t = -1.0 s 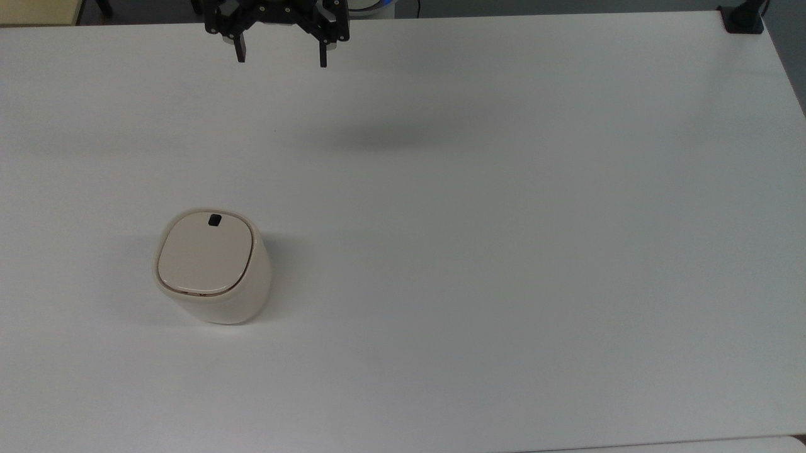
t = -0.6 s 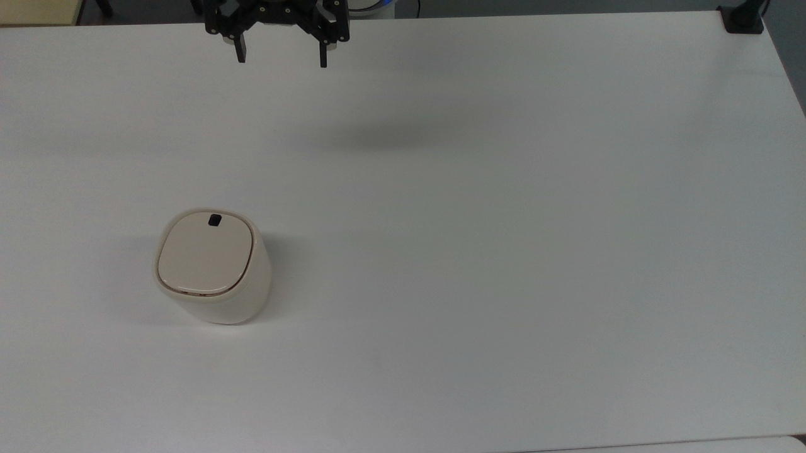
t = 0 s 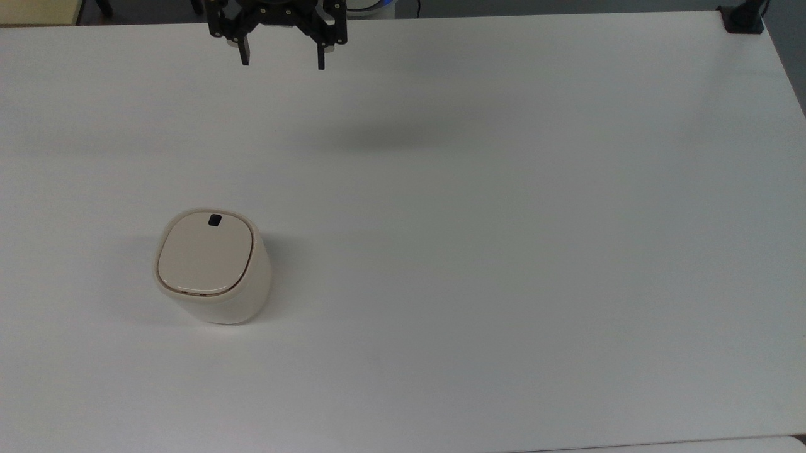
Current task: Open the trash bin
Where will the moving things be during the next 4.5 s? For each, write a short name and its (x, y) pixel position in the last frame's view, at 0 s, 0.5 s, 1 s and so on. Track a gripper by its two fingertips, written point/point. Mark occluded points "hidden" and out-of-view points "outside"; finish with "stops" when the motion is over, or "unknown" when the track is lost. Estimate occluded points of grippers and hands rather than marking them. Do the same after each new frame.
gripper: (251, 61)/(318, 65) (284, 70)/(292, 71) (279, 95)/(280, 95) (220, 168)/(221, 169) (203, 203)/(203, 203) (208, 225)/(209, 225) (210, 227)/(211, 227) (232, 184)/(233, 184) (318, 117)/(318, 117) (313, 83)/(329, 83)

